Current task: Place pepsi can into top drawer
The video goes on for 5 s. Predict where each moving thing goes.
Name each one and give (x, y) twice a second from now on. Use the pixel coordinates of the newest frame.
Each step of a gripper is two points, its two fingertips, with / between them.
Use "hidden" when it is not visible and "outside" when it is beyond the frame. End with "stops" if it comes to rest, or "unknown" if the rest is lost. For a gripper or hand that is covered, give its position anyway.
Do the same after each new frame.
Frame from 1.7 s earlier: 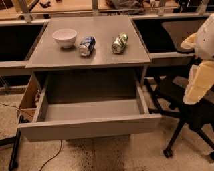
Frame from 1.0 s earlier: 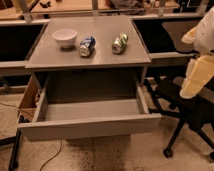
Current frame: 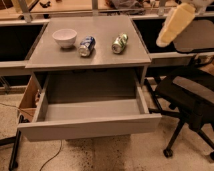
robot gripper with yellow fingers: (162, 44)/(171, 0) (143, 28)/(153, 0) (133, 22)/(142, 0) (127, 24)/(135, 0) (125, 26)/(132, 0) (118, 31)/(125, 0) (106, 37)/(113, 5) (93, 44)/(100, 13) (82, 50)/(89, 22) (83, 52)/(89, 29) (85, 53)/(89, 36)

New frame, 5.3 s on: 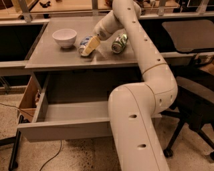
blue pepsi can: (87, 46) (87, 45) (86, 44) (87, 40) (90, 33) (92, 33) (93, 50) (91, 79) (93, 96) (99, 101) (105, 101)
robot gripper with yellow fingers: (84, 54)/(87, 41) (84, 53)/(87, 40) (84, 52)/(86, 39) (86, 49)/(87, 35) (89, 43)/(90, 26) (92, 45)/(92, 25) (93, 63)/(93, 41) (92, 91)/(90, 70) (94, 107)/(92, 87) (99, 112)/(98, 93) (104, 112)/(105, 93)

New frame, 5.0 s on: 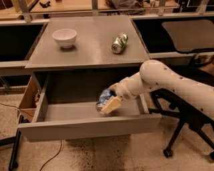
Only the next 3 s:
blue pepsi can: (105, 101) (108, 96) (107, 91) (108, 89) (110, 92) (112, 95) (112, 98)
robot gripper with yellow fingers: (104, 112)/(105, 93) (105, 106)/(107, 89) (104, 101)/(108, 84) (103, 98)/(108, 81) (103, 98)/(112, 77) (102, 98)/(115, 74) (102, 99)/(116, 72)

